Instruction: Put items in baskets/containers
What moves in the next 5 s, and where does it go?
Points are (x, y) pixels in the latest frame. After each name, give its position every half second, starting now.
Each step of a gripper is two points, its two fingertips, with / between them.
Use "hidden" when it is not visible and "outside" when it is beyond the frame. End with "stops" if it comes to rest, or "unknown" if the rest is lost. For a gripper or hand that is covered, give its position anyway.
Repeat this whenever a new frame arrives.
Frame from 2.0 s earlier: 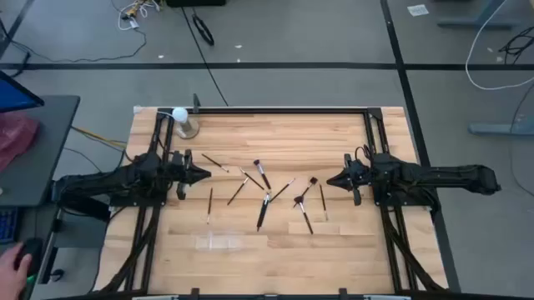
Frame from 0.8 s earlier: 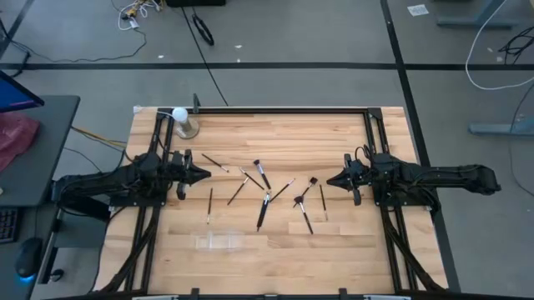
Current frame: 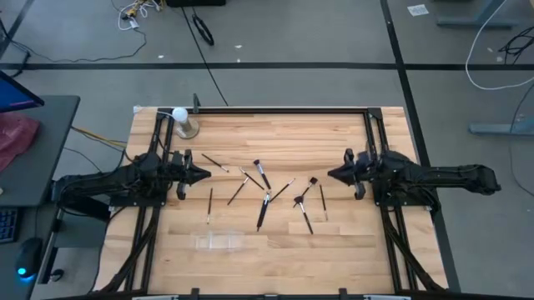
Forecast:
thick black makeup brush: (263, 174) (263, 174) (263, 174) (263, 174) (263, 174) (264, 174) (261, 167) (256, 176) (251, 199) (249, 209) (249, 210)
robot's left gripper: (211, 174)/(211, 175) (211, 174)/(211, 175) (211, 174)/(211, 175) (211, 173)/(211, 174) (211, 170)/(211, 170) (211, 169)/(211, 170) (210, 168)/(210, 169) (218, 177)/(217, 186) (238, 195)/(236, 206) (249, 206)/(245, 218) (246, 214)/(245, 216)
robot's right gripper: (328, 172)/(328, 171) (321, 172)/(320, 171) (303, 179)/(304, 176) (273, 179)/(279, 168) (263, 178)/(268, 169) (267, 177)/(269, 173) (265, 168)/(265, 167) (248, 185)/(248, 183) (251, 207)/(250, 205) stops

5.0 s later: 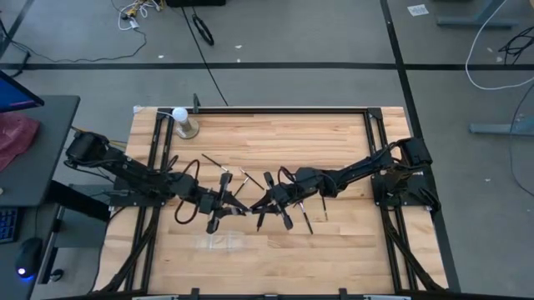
thick black makeup brush: (249, 210) (243, 212) (213, 231) (200, 233) (194, 235) (197, 236) (200, 235) stops
robot's left gripper: (246, 214)/(245, 216) (248, 213)/(247, 216) (214, 226)/(215, 228) (194, 226)/(195, 228) (196, 229)/(197, 231) (200, 233)/(201, 236) (199, 230)/(203, 238) (216, 213)/(218, 225) (239, 192)/(241, 200) (249, 180)/(251, 188) (249, 184)/(251, 192)
robot's right gripper: (252, 210)/(251, 209) (263, 203)/(262, 192) (263, 210)/(262, 199) (262, 210)/(261, 200) (261, 210)/(260, 200) (261, 210)/(260, 200) (262, 210)/(261, 200) (278, 207)/(278, 197) (319, 206)/(323, 198) (323, 207)/(329, 200) (320, 210)/(326, 204)

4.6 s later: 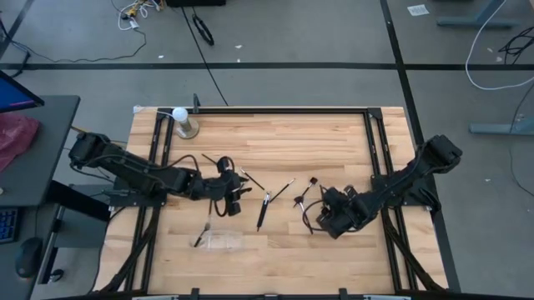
thin black makeup brush: (324, 203) (323, 202) (323, 202) (323, 202) (322, 202) (320, 203) (306, 208) (296, 207) (286, 203) (274, 198) (262, 193)
robot's left gripper: (249, 181)/(251, 189) (249, 184)/(251, 192) (249, 184)/(251, 192) (249, 184)/(251, 192) (249, 184)/(251, 192) (252, 189)/(252, 197) (274, 201)/(272, 211) (287, 203)/(284, 215) (287, 204)/(286, 206) (281, 198)/(281, 198) (264, 192)/(264, 193)
robot's right gripper: (321, 208)/(328, 201) (322, 210)/(327, 204) (324, 208)/(328, 202) (325, 206)/(328, 201) (328, 203)/(328, 202) (326, 204)/(327, 204) (313, 211)/(313, 211) (297, 208)/(297, 208) (296, 208)/(296, 207) (300, 212)/(302, 204) (295, 213)/(299, 203)

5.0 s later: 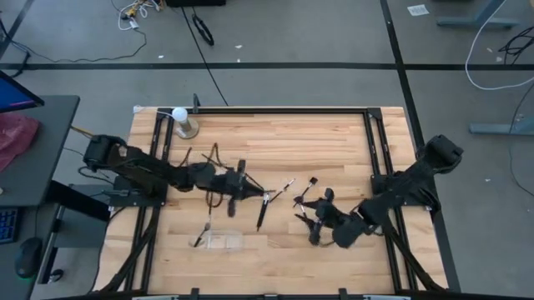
thin black makeup brush: (262, 193) (264, 198) (265, 203) (266, 203) (266, 201) (258, 208) (245, 221) (225, 231) (219, 231) (220, 236) (218, 236)
robot's left gripper: (264, 192)/(264, 193) (262, 202)/(262, 203) (262, 202)/(262, 203) (263, 199)/(261, 207) (268, 198)/(266, 209) (269, 202)/(269, 203) (254, 219)/(254, 220) (226, 227)/(226, 228) (225, 229)/(225, 230) (225, 235)/(226, 238) (223, 234)/(224, 244)
robot's right gripper: (295, 213)/(299, 203) (276, 207)/(278, 195) (272, 206)/(273, 204) (272, 205)/(272, 204) (265, 199)/(265, 199) (265, 201)/(265, 199) (274, 215)/(275, 204) stops

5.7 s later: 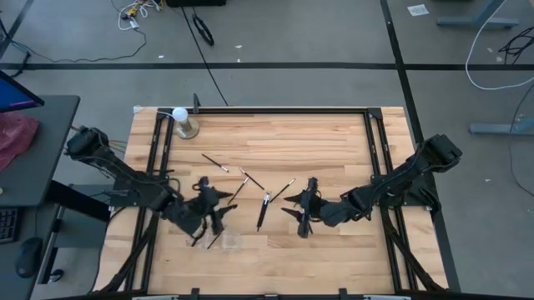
short brown-bristled makeup brush: (305, 192) (305, 192) (305, 192) hidden hidden (308, 180) (309, 178) (312, 175) (313, 171) (311, 173) (301, 173)
robot's left gripper: (234, 194)/(237, 204) (245, 189)/(250, 198) (248, 190)/(252, 199) (248, 190)/(252, 199) (248, 190)/(252, 199) (248, 190)/(252, 199) (248, 190)/(252, 199) (248, 190)/(252, 199) (249, 189)/(253, 198) (250, 191)/(254, 200) (249, 193)/(253, 203)
robot's right gripper: (282, 209)/(284, 200) (303, 204)/(311, 197) (306, 189)/(313, 186) (304, 190)/(311, 187) (302, 185)/(310, 182) (304, 173)/(313, 170) (298, 170)/(305, 163) (308, 175)/(315, 167) (311, 178)/(315, 170) (313, 175)/(313, 174) (299, 173)/(299, 173)

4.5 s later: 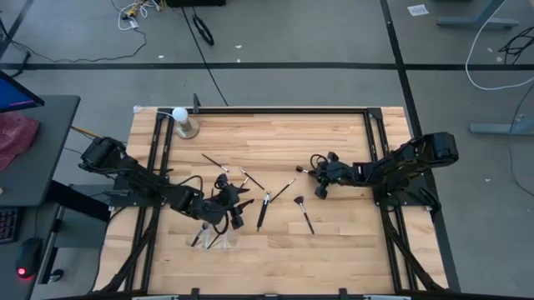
short brown-bristled makeup brush: (311, 173) (301, 173) (291, 206) (290, 223) (285, 223) (283, 224) (283, 224) (262, 233) hidden hidden (231, 236)
robot's left gripper: (250, 191)/(254, 200) (249, 193)/(253, 203) (263, 205)/(262, 217) (268, 209)/(263, 226) (267, 211)/(263, 226) (280, 221)/(275, 235) (277, 231)/(276, 232) (263, 238)/(262, 240) (236, 244)/(235, 245) (243, 240)/(242, 242) (241, 230)/(241, 232)
robot's right gripper: (313, 175)/(313, 174) (299, 173)/(299, 173) (290, 207)/(290, 207) (288, 224)/(288, 223) (284, 224)/(284, 224) (282, 226)/(282, 225) (282, 226)/(281, 225) (284, 229)/(281, 224) stops

